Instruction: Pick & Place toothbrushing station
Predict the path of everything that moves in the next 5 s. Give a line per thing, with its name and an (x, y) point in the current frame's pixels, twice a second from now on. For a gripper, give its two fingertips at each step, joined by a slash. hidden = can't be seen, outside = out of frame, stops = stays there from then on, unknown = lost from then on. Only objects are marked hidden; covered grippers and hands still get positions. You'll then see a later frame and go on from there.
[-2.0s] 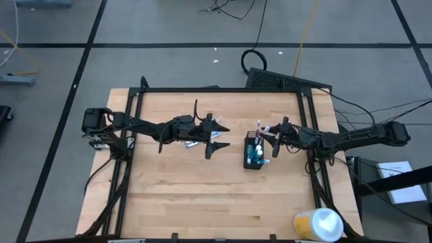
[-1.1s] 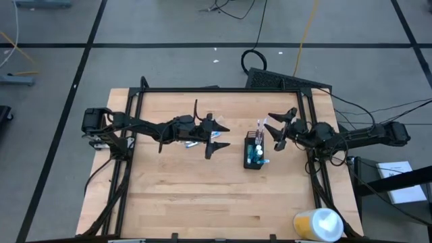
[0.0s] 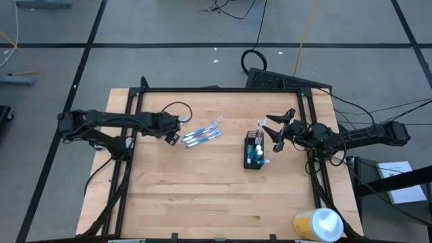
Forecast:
wrapped light blue toothbrush: (171, 128) (172, 128) (172, 128) (178, 121) (206, 119) (228, 124) (237, 128) (238, 130) (238, 131) (252, 133) (262, 144)
robot's left gripper: (159, 127)/(168, 134) (161, 133)/(170, 139) (162, 137)/(164, 138) (167, 132)/(167, 132) (199, 121)/(199, 121) (226, 130)/(226, 131) (233, 136)/(233, 136) (232, 136)/(232, 137) (232, 136)/(232, 137) (228, 132)/(229, 143) (225, 130)/(226, 144)
robot's right gripper: (262, 126)/(266, 116) (262, 126)/(266, 116) (262, 126)/(265, 117) (262, 126)/(265, 117) (262, 126)/(265, 117) (259, 130)/(261, 120) (240, 134)/(242, 124) (238, 132)/(238, 126) (238, 129)/(238, 129) (250, 128)/(250, 127) (268, 142)/(268, 142)

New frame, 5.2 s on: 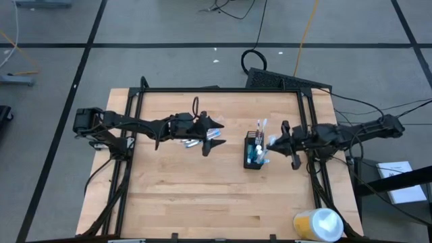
wrapped light blue toothbrush: (265, 151) (262, 152) (260, 153) (261, 153) (262, 155) (262, 156) stops
robot's right gripper: (267, 146)/(267, 146) (259, 151)/(259, 151) (260, 149)/(260, 149) (261, 150)/(261, 150) (262, 153)/(262, 153) (262, 156)/(262, 155) (263, 158)/(262, 154) (264, 161)/(262, 153) (262, 159)/(261, 151) stops

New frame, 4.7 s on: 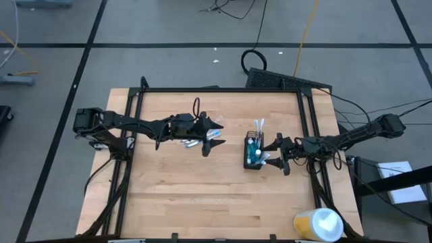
blue and white toothbrush: hidden hidden hidden (200, 131) (199, 129) (198, 128) (198, 126) (197, 126) (194, 124) (195, 123) (214, 130)
robot's left gripper: (224, 128)/(226, 141) (224, 128)/(226, 141) (224, 128)/(226, 141) (207, 126)/(212, 137) (194, 124)/(201, 133) (187, 123)/(195, 131) (183, 126)/(191, 134) (185, 131)/(190, 136) (186, 131)/(186, 132) (188, 123)/(188, 123) (216, 126)/(216, 126)
robot's right gripper: (262, 161)/(261, 151) (265, 162)/(263, 150) (268, 162)/(266, 150) (275, 156)/(271, 144) (287, 139)/(287, 125) (284, 141)/(284, 127) stops

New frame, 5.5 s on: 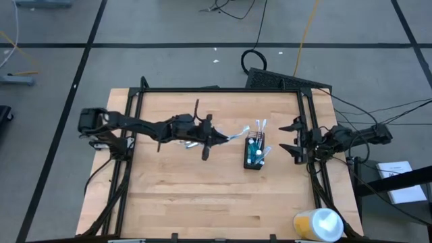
blue and white toothbrush: (234, 136) (236, 139) (238, 140) (238, 136) (238, 134) (238, 135) (238, 136) (238, 136) (238, 136) (238, 139) (241, 144)
robot's left gripper: (228, 140)/(228, 140) (234, 145)/(234, 145) (234, 142)/(234, 143) (235, 138)/(235, 138) (235, 138)/(235, 139) (235, 137)/(235, 139) (233, 131)/(233, 140) (243, 131)/(243, 142) (243, 132)/(243, 133) (243, 135)/(243, 135) (239, 147)/(239, 147)
robot's right gripper: (279, 143)/(279, 129) (271, 142)/(271, 128) (252, 147)/(253, 133) (236, 141)/(238, 130) (235, 135)/(236, 130) (236, 134)/(236, 133) (236, 136)/(236, 135) (235, 137)/(235, 137) (235, 138)/(235, 138) (241, 138)/(241, 133) (257, 132)/(257, 123)

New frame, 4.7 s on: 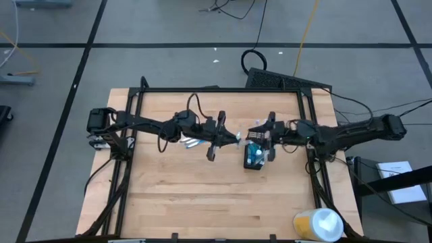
blue and white toothbrush: (238, 140) (242, 146) (248, 151) (250, 153) (252, 153) (251, 154) stops
robot's left gripper: (241, 141)/(241, 141) (242, 146)/(242, 146) (249, 152)/(249, 152) (250, 154)/(250, 154) (251, 154)/(251, 154) (251, 152)/(251, 153) (251, 152)/(250, 155) (252, 147)/(250, 155) (250, 143)/(248, 151) (247, 134)/(244, 143) (246, 140)/(245, 150)
robot's right gripper: (248, 137)/(248, 130) (257, 132)/(257, 123) stops

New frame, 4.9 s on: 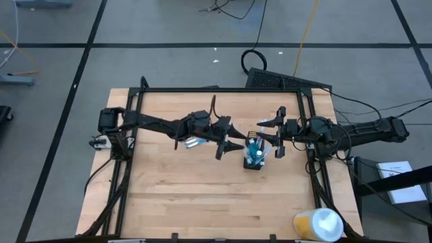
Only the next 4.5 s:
white and grey toothbrush: (198, 134) hidden hidden hidden hidden hidden hidden (192, 135) (190, 136) (188, 136)
robot's left gripper: (246, 139)/(245, 147) (247, 142)/(246, 152) (247, 136)/(248, 145) (248, 140)/(249, 148) (241, 138)/(242, 146) (227, 140)/(228, 148) (194, 128)/(198, 136) (183, 131)/(188, 138) (178, 139)/(180, 144) (182, 138)/(183, 139)

